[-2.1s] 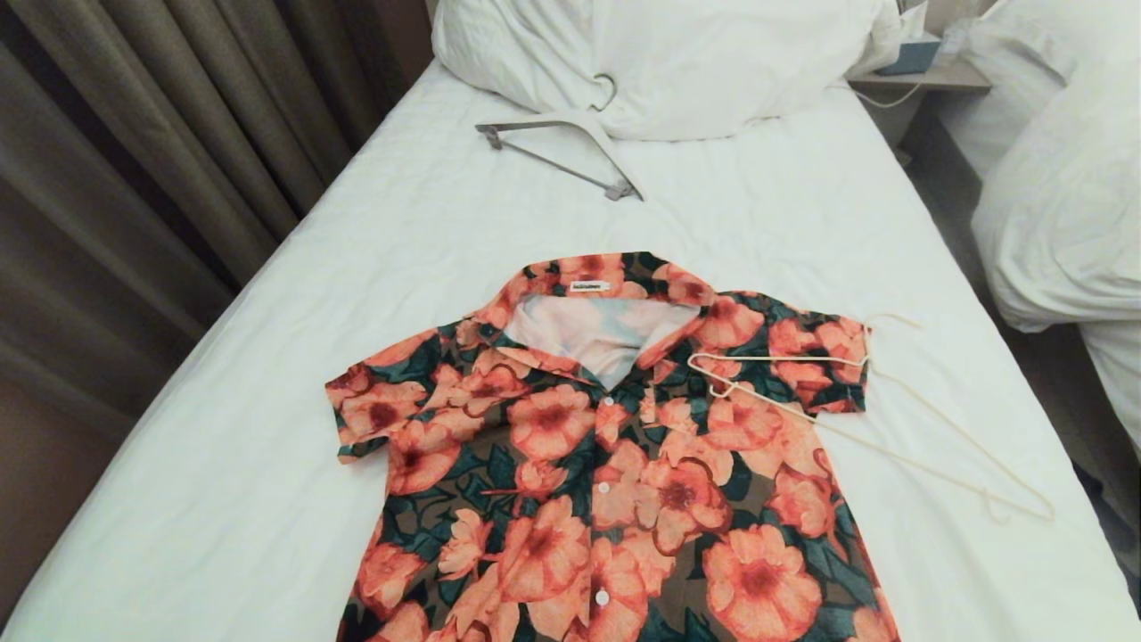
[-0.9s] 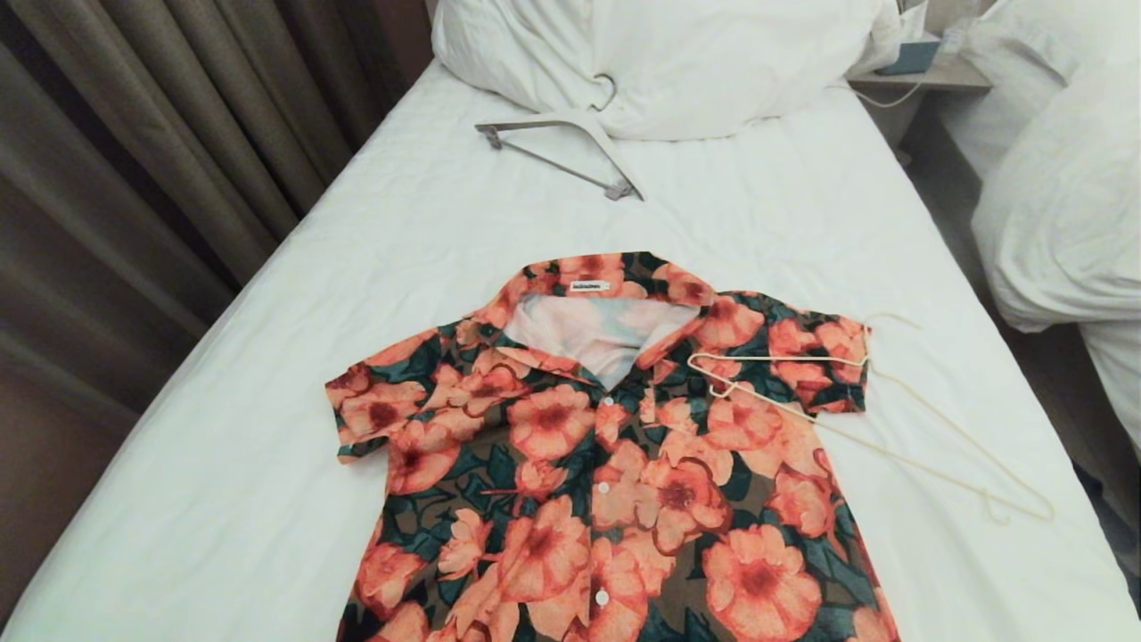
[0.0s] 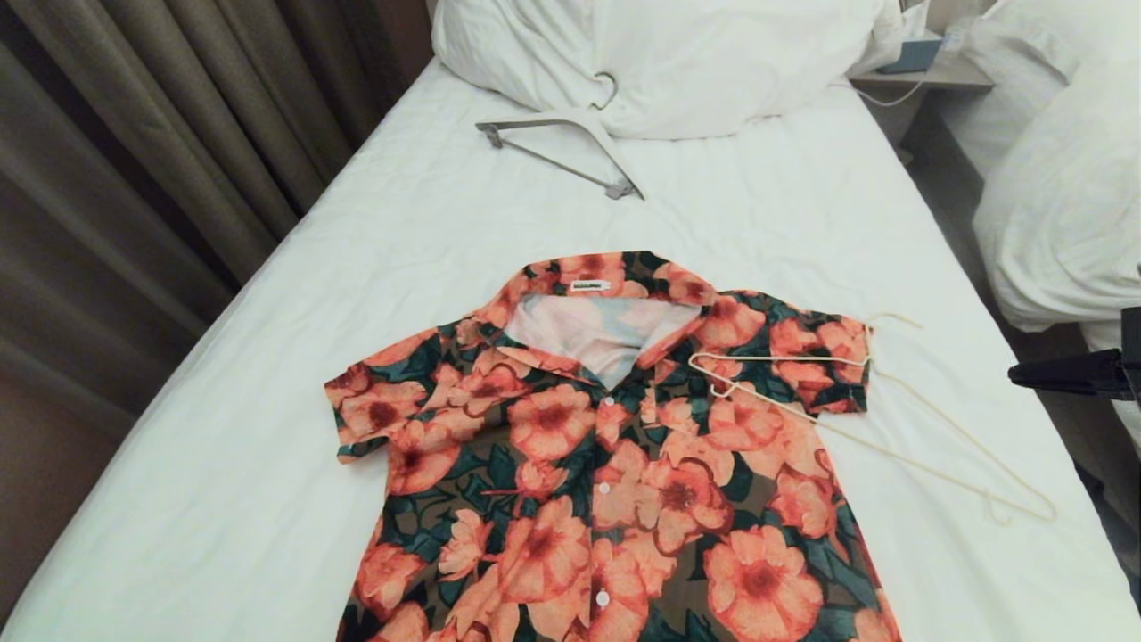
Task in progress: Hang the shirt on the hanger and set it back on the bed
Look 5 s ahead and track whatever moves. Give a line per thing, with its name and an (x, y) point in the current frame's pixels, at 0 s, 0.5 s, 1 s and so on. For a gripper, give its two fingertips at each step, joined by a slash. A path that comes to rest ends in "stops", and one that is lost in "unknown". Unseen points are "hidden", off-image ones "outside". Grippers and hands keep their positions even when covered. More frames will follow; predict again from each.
thin cream wire hanger: (877, 416) (877, 416) (877, 416) (877, 416) (880, 414) (891, 409) (905, 397) (940, 373) (989, 364) (1010, 350) (1022, 334)
robot's right gripper: (1000, 370)/(1000, 370) (991, 378)/(991, 379) (959, 398)/(961, 416) (943, 385)/(933, 418) (901, 378)/(885, 412) (889, 388)/(880, 409) (904, 382)/(904, 384) (946, 362)/(944, 363) (1025, 377)/(1022, 376) (1019, 364)/(1016, 360) (1063, 370)/(1057, 365)

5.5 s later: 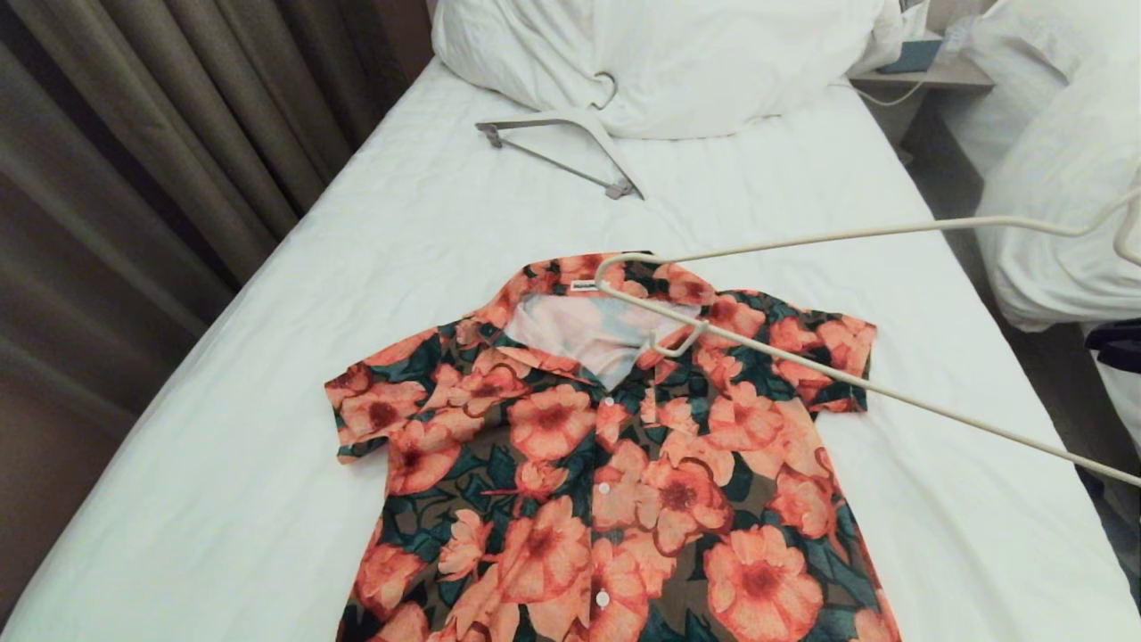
thin cream wire hanger: (1034, 317) (1034, 286) (1021, 285) (1004, 292) (1001, 296) (1000, 297) (997, 301) (995, 303) (981, 313) (958, 325) (933, 327)
robot's left gripper: outside (298, 499)/(300, 499) (459, 366)/(460, 365) (470, 356)/(495, 345) (472, 351)/(509, 336) (493, 348)/(534, 332) (510, 337)/(549, 319) (530, 330)/(536, 327) (540, 307)/(541, 306) (568, 268)/(570, 267) (631, 235)/(634, 234)
robot's right gripper: (1088, 342)/(1082, 336) (1077, 302)/(1072, 298) (1041, 298)/(1038, 294) (1013, 301)/(1010, 298) (1007, 303)/(1005, 300) (1005, 305)/(1003, 302) (1002, 307)/(1000, 303) (999, 308)/(997, 305) (986, 317)/(984, 314) (967, 328)/(965, 325) (954, 332)/(952, 329)

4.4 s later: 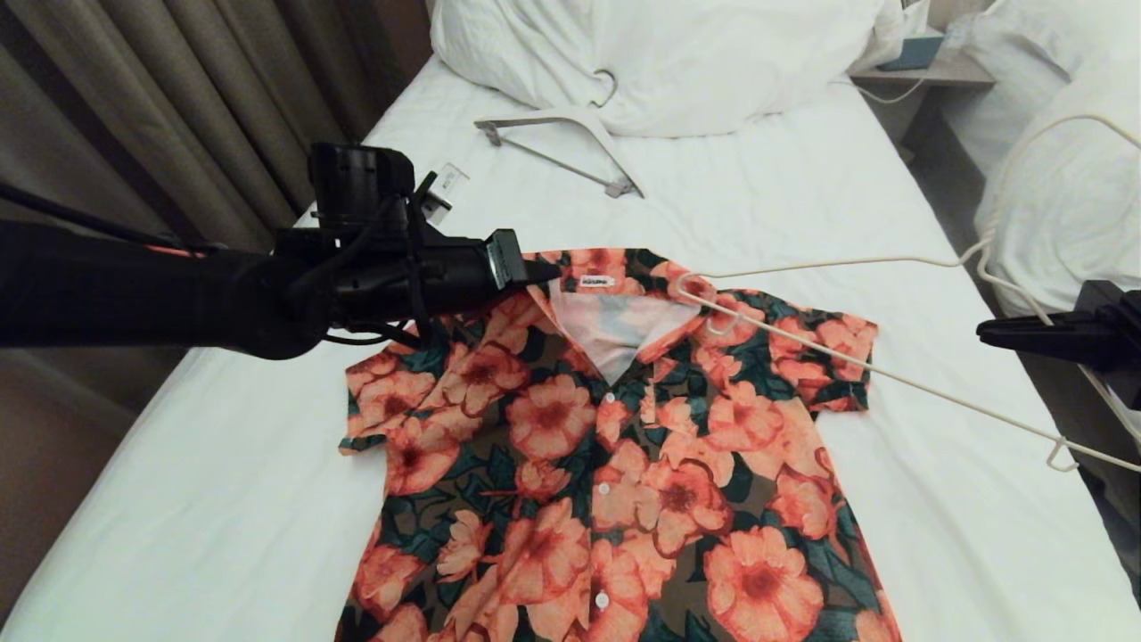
floral short-sleeved shirt: (613, 453) (622, 457) (631, 460) (642, 461) (655, 460) (665, 460) (669, 458) (673, 457) (673, 457) (669, 458) (662, 459)
thin cream wire hanger: (963, 325) (938, 326) (914, 328) (896, 326) (877, 328) (860, 333) (853, 333) (846, 333) (843, 334) stops
robot's left gripper: (557, 275)/(559, 274) (620, 240)/(622, 239) (665, 238)/(668, 237) (721, 226)/(725, 225) (825, 242)/(830, 242) (891, 280)/(897, 280) (1007, 355)/(1014, 356) (944, 351)/(950, 353) (924, 372)/(965, 388) (855, 431)/(982, 502) (752, 483)/(839, 550)
robot's right gripper: (969, 328)/(967, 325) (957, 329)/(955, 327) (944, 338)/(942, 335) (924, 346)/(921, 342) (900, 347)/(898, 343) (878, 361)/(875, 356) (851, 364)/(848, 360) (842, 370)/(839, 365) (845, 370)/(842, 366) (853, 363)/(850, 359) (857, 364)/(853, 359)

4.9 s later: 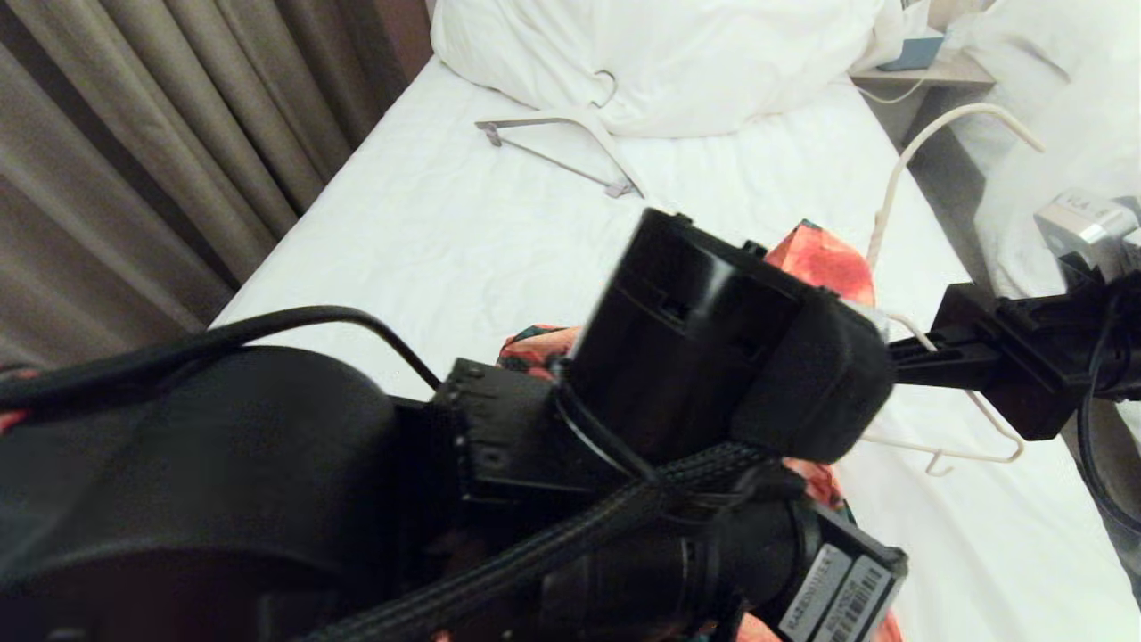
floral short-sleeved shirt: (665, 458) (653, 460) (630, 463) (619, 467) (617, 470) (618, 471) (621, 475) (624, 485) (624, 498) stops
thin cream wire hanger: (838, 337) (832, 339) (803, 345) (795, 349) (786, 353) (784, 353) (787, 353) (789, 362) (787, 382) (778, 367) (758, 343)
robot's left gripper: (775, 473)/(888, 554) (622, 424)/(624, 426) (378, 315)/(380, 316) (367, 276)/(397, 300) (481, 284)/(576, 385) (594, 278)/(729, 392) (634, 293)/(769, 408) (655, 308)/(790, 425) (710, 354)/(747, 388) (722, 360)/(732, 369) (723, 354)/(731, 360)
robot's right gripper: (855, 364)/(851, 360) (853, 376)/(849, 370) (831, 401)/(826, 395) (831, 418)/(824, 411) (817, 415)/(812, 408) (815, 415)/(810, 408) (820, 413)/(814, 406) (829, 416)/(823, 409) (833, 414)/(827, 407) (827, 377)/(821, 370) (845, 406)/(795, 339)

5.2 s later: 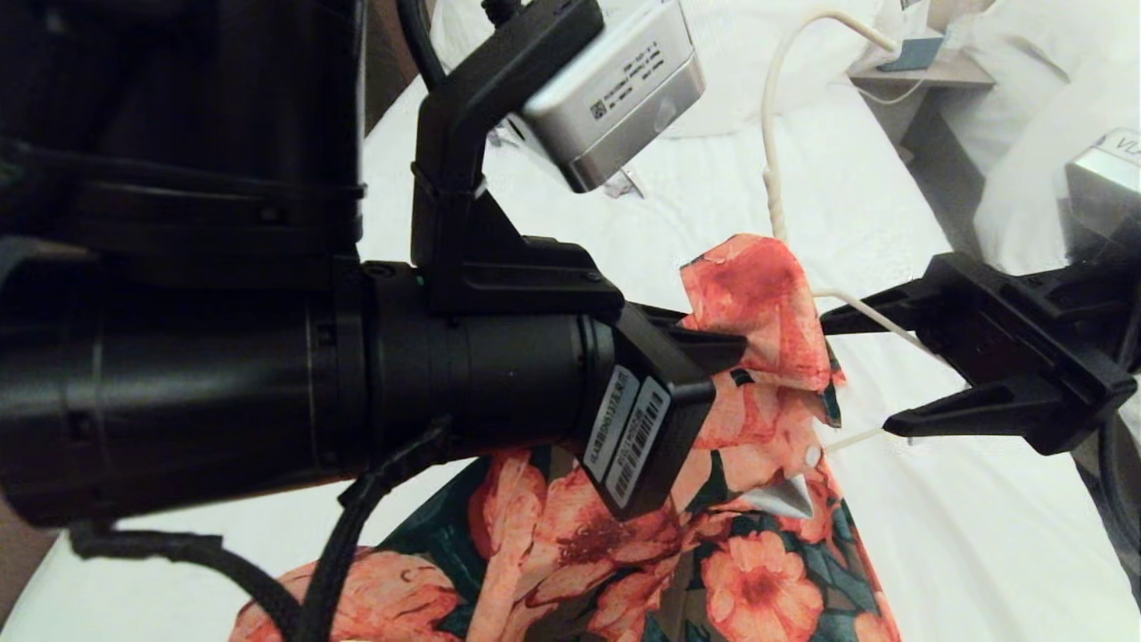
floral short-sleeved shirt: (620, 496) (629, 469) (622, 421) (595, 402) (587, 405) (609, 418) (611, 419) (605, 415) (604, 412) (606, 413) (618, 416)
thin cream wire hanger: (749, 333) (746, 287) (714, 206) (661, 192) (632, 191) (650, 201) (654, 205) (645, 196) (642, 191) (643, 193) (655, 203)
robot's left gripper: (724, 338)/(732, 344) (736, 303)/(745, 309) (728, 191)/(739, 194) (678, 183)/(689, 185) (654, 160)/(664, 160) (683, 194)/(693, 195) (682, 194)/(692, 194) (675, 177)/(684, 177) (675, 181)/(685, 182) (676, 181)/(685, 181) (683, 193)/(693, 194)
robot's right gripper: (877, 419)/(805, 327) (1078, 343)/(959, 287) outside/(1068, 304) (1032, 346)/(1032, 347) (889, 360)/(889, 360) (795, 370)/(812, 381) (718, 364)/(753, 370) (687, 389)/(724, 363) (665, 389)/(699, 360) (672, 377)/(672, 376) (704, 372)/(705, 372)

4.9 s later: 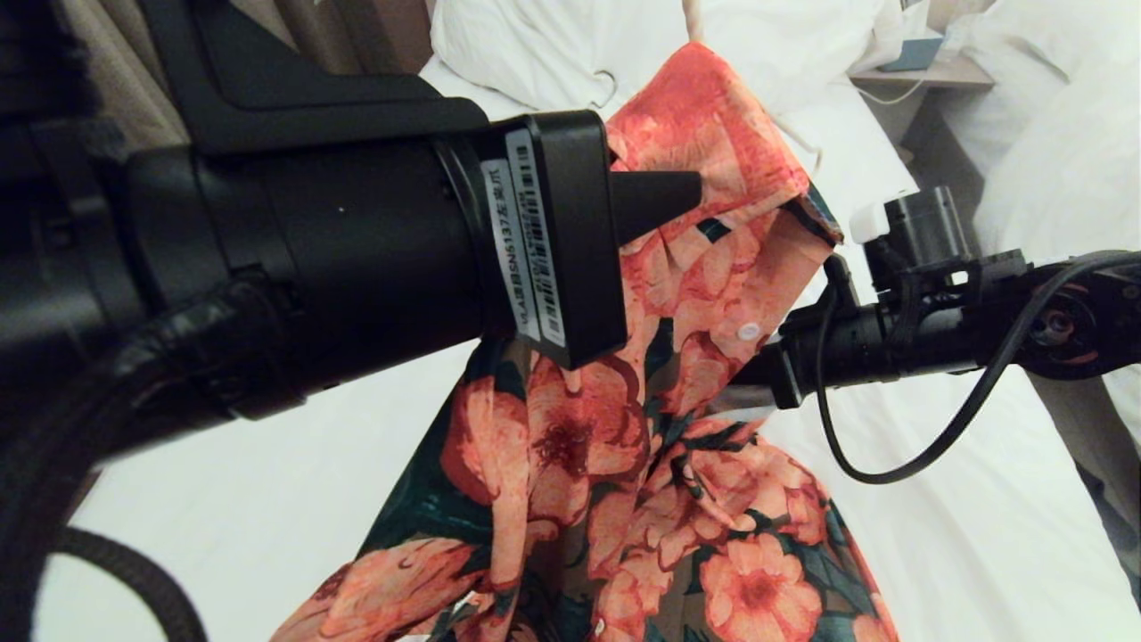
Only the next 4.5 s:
floral short-sleeved shirt: (610, 416) (641, 416) (661, 416) (649, 405) (643, 400) (646, 395) (654, 390) (662, 385) (681, 387) (708, 396)
thin cream wire hanger: (649, 200) (672, 211) (691, 209) (667, 181) (656, 170) (662, 170) (683, 174) (704, 179) (728, 199) (759, 229)
robot's left gripper: (680, 189)/(690, 189) (692, 208)/(702, 209) (700, 211)/(710, 212) (688, 171)/(698, 170) (671, 151)/(680, 149) (689, 146)/(699, 144) (701, 126)/(712, 122) (724, 143)/(736, 140) (744, 175)/(756, 172) (770, 219)/(783, 218)
robot's right gripper: (689, 375)/(690, 375) (727, 352)/(728, 352) (757, 341)/(758, 341) (748, 378)/(749, 377) (761, 364)/(762, 363) (784, 330)/(785, 330) (772, 303)/(773, 303) (772, 293)/(773, 293) (776, 272)/(777, 273) (793, 255)/(794, 255)

